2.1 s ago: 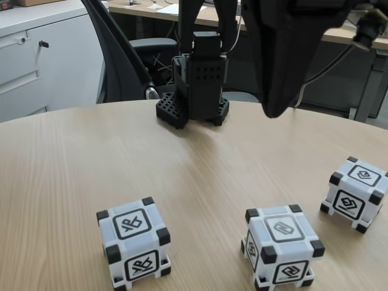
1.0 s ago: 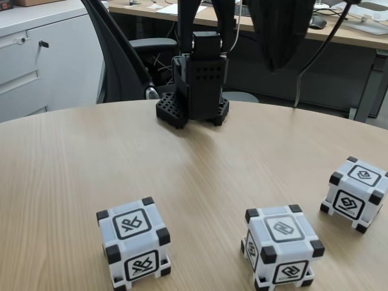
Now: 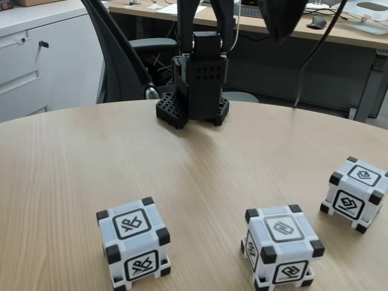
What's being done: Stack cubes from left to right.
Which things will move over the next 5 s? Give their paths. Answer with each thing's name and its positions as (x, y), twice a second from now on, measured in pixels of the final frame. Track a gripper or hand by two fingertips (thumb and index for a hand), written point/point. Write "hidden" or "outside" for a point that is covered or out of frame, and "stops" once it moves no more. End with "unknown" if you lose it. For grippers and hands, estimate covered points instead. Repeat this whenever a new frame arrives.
human hand: outside outside outside outside outside outside (0, 159)/(8, 130) (0, 177)/(8, 152) (12, 165)/(21, 145) (7, 176)/(17, 153) outside
gripper: (281, 52)/(281, 52) (284, 51)/(284, 51) (316, 111)/(316, 111) (340, 126)/(340, 126) (335, 140)/(336, 141) (351, 138)/outside (352, 136)/outside (342, 141)/outside (341, 151)/outside (350, 146)/outside (338, 147)/outside

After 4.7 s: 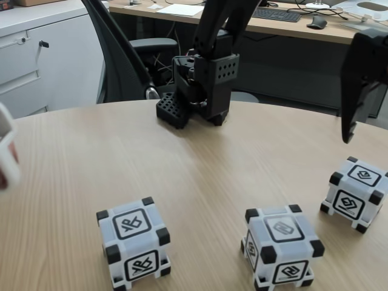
white cube with black corners and angular loop symbol: (356, 195) (356, 195) (356, 195) (356, 195) (356, 195) (355, 194) (350, 191) (345, 188) (347, 186) (363, 168) (386, 127)
human hand: (4, 183)/(16, 160) outside outside outside (27, 230)/(35, 207) (31, 227)/(37, 203) (32, 216)/(36, 192) (33, 205)/(35, 181) (20, 177)/(23, 153) (11, 158)/(13, 133) outside
gripper: (350, 145)/outside (338, 147)/outside (330, 155)/(385, 201) (314, 164)/(367, 215) (305, 172)/(354, 223) (306, 171)/(356, 220) (314, 185)/(366, 230) (314, 186)/(347, 214) (320, 183)/(349, 207) (333, 174)/(366, 196) (367, 134)/outside

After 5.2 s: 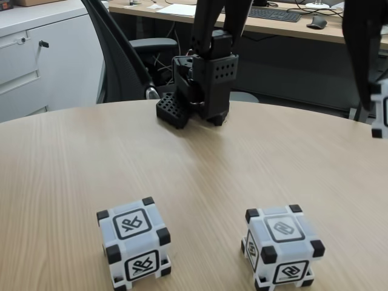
white cube with black corners and angular loop symbol: (387, 110) (332, 128) (229, 129) (183, 144) (146, 148) (125, 145) (115, 151) (109, 161) (102, 178) (101, 195) (114, 202)
gripper: (371, 118)/outside (285, 134)/(308, 153) (194, 131)/(191, 150) (144, 132)/(124, 152) (142, 140)/(123, 164) (111, 135)/(89, 157) (108, 133)/(85, 155) (97, 151)/(72, 176) (100, 163)/(77, 191) (83, 183)/(55, 212) (109, 189)/(85, 220)

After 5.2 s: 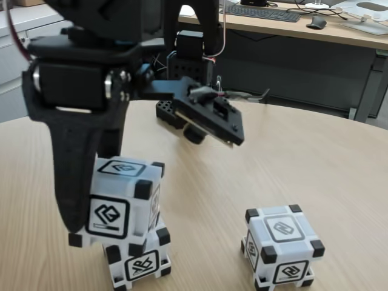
white cube with black corners and angular loop symbol: (118, 204) (132, 195) (134, 197) (135, 200) stops
gripper: (110, 189)/(86, 220) (126, 179)/(104, 209) (131, 180)/(109, 210) (132, 179)/(107, 217) (140, 180)/(110, 236) (190, 185)/(184, 246) (227, 185)/(247, 247) (231, 193)/(261, 263) (234, 199)/(266, 268) (259, 204)/(289, 272) (256, 209)/(275, 277)

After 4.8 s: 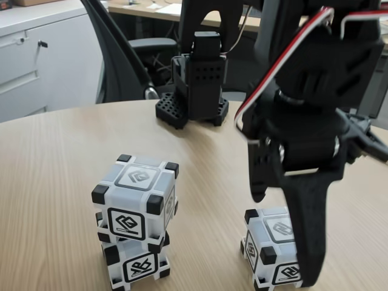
white cube with black corners and paperclip symbol: (282, 247) (282, 247) (281, 246) (283, 230) (313, 180) (342, 130) (298, 122) (254, 114) (205, 109) (153, 105) (132, 112)
gripper: (259, 205)/(280, 273) (257, 223)/outside (256, 228)/(269, 282) (256, 228)/(265, 263) (289, 208)/(304, 241) (311, 141)/(333, 159) (291, 121)/(309, 138) (245, 120)/(251, 136) (186, 119)/(175, 135) (144, 114)/(122, 129) (139, 119)/(119, 135)

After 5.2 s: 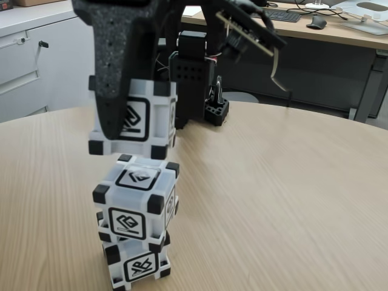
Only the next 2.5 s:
white cube with black corners and paperclip symbol: (133, 118) (133, 129) (133, 142) (132, 145) stops
gripper: (139, 122)/(119, 138) (141, 135)/(120, 156) (140, 132)/(105, 174) (168, 135)/(149, 183) (264, 137)/(297, 177) (280, 134)/(281, 134)

